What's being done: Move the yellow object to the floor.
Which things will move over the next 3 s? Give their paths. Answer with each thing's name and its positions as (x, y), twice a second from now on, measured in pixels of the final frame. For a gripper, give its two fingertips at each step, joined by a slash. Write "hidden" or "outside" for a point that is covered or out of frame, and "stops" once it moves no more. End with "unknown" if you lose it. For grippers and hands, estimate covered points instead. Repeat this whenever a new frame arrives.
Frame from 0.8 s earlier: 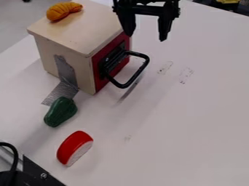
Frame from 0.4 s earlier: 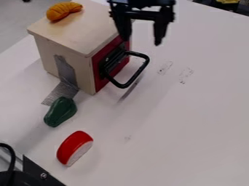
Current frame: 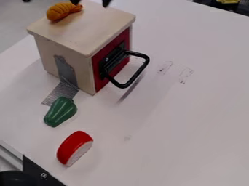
yellow-orange plush shrimp: (62, 11) (62, 11) (65, 11) (71, 12) (118, 25) (176, 42) (211, 52)
black robot gripper: (75, 5)/(105, 7) (55, 8)/(81, 12) (47, 12)/(68, 17) (57, 18)/(72, 22) (106, 33)/(121, 37) (165, 49)/(181, 53) (201, 59)/(217, 63)

